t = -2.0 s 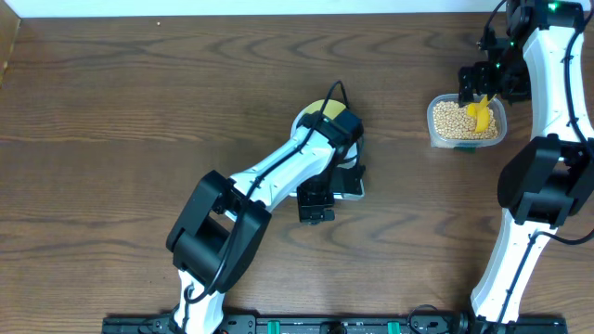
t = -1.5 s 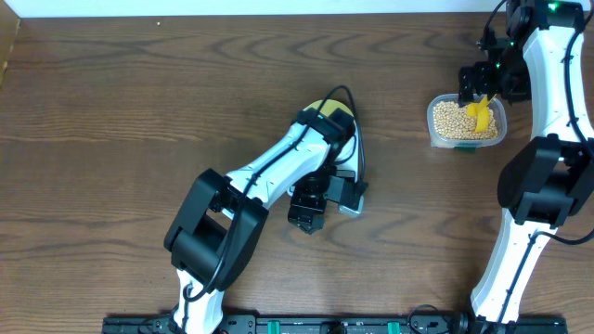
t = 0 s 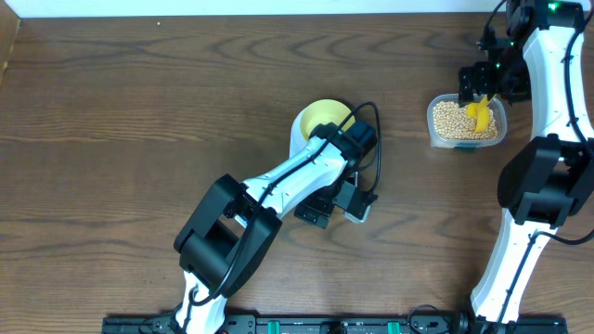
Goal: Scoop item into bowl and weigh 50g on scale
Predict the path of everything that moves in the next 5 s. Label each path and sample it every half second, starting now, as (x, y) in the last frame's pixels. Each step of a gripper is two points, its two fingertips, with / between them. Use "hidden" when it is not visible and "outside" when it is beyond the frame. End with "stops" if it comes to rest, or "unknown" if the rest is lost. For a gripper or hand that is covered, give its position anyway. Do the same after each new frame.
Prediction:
robot's left gripper: (329, 187)/(311, 222) (329, 187)/(311, 223) (329, 185)/(311, 220) (329, 184)/(311, 219) (328, 183)/(309, 218) (329, 182)/(311, 213) (331, 178)/(312, 212) (318, 182)/(306, 223) (277, 166)/(284, 203) (258, 172)/(269, 204) (258, 172)/(269, 204)

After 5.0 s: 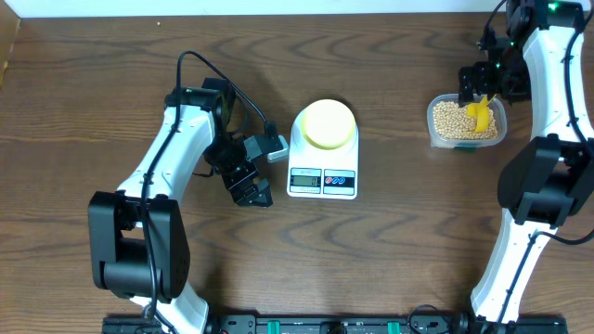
robot's left gripper: (258, 172)/(269, 204) (258, 172)/(269, 204) (258, 172)/(269, 204) (258, 172)/(269, 204) (258, 172)/(269, 204) (258, 172)/(269, 204) (259, 167)/(270, 199) (262, 192)/(262, 226) (280, 162)/(268, 203) (283, 156)/(272, 198) (282, 156)/(271, 198)

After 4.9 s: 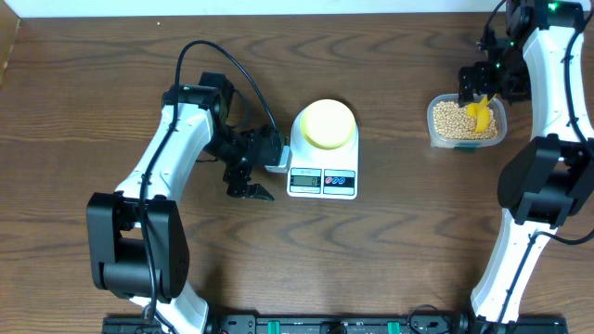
robot's left gripper: (283, 156)/(272, 198) (278, 148)/(270, 190) (276, 149)/(269, 190) (282, 147)/(275, 189) (278, 141)/(274, 183) (279, 155)/(275, 196) stops

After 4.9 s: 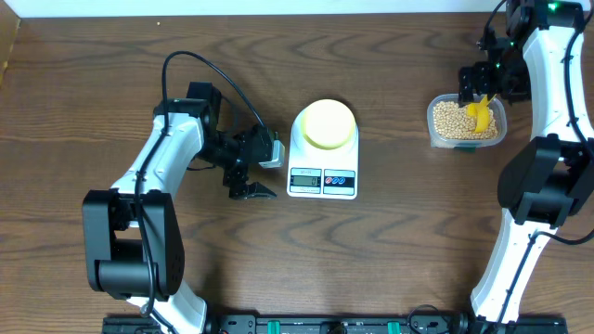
yellow scoop: (481, 112) (481, 112) (481, 112) (481, 112) (481, 112) (480, 113) (478, 115) (475, 116) (482, 112) (487, 100) (491, 86)
robot's right gripper: (461, 102)/(507, 101) (461, 102)/(507, 101) (462, 95)/(507, 93) (460, 90)/(506, 89) (461, 101)/(504, 101) (478, 100)/(487, 101) (482, 102)/(482, 102) (473, 103)/(473, 103) (494, 100)/(494, 100) (518, 92)/(518, 92) (515, 78)/(515, 78)

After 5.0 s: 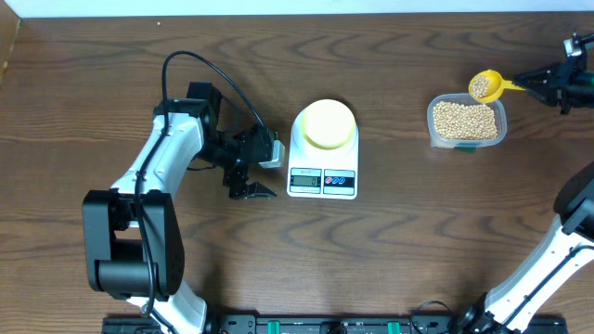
yellow scoop: (491, 86) (459, 73) (422, 63) (374, 68) (342, 82) (337, 92) (333, 100) (334, 109) (330, 117) (322, 122) (319, 130)
robot's right gripper: (515, 78)/(515, 78) (494, 64)/(494, 64) (445, 54)/(445, 54) (384, 55)/(384, 55) (354, 72)/(354, 72) (343, 89)/(343, 89) (343, 89)/(343, 89) (346, 103)/(346, 103) (345, 102)/(345, 102) (331, 111)/(331, 111) (325, 121)/(325, 121)

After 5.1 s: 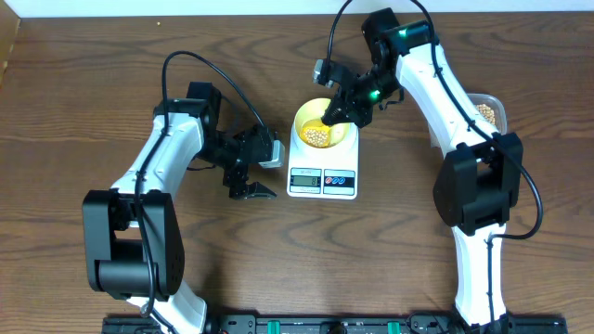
yellow scoop: (318, 132) (324, 117) (329, 107) (330, 98) (328, 96) (338, 82) (349, 69) (384, 58) (449, 72) (480, 85) (486, 99)
robot's right gripper: (325, 121)/(325, 121) (330, 112)/(330, 112) (336, 101)/(336, 101) (338, 94)/(338, 94) (336, 93)/(336, 93) (339, 80)/(339, 80) (355, 67)/(355, 67) (394, 56)/(394, 56) (457, 64)/(457, 64) (475, 73)/(475, 73) (489, 85)/(489, 85)

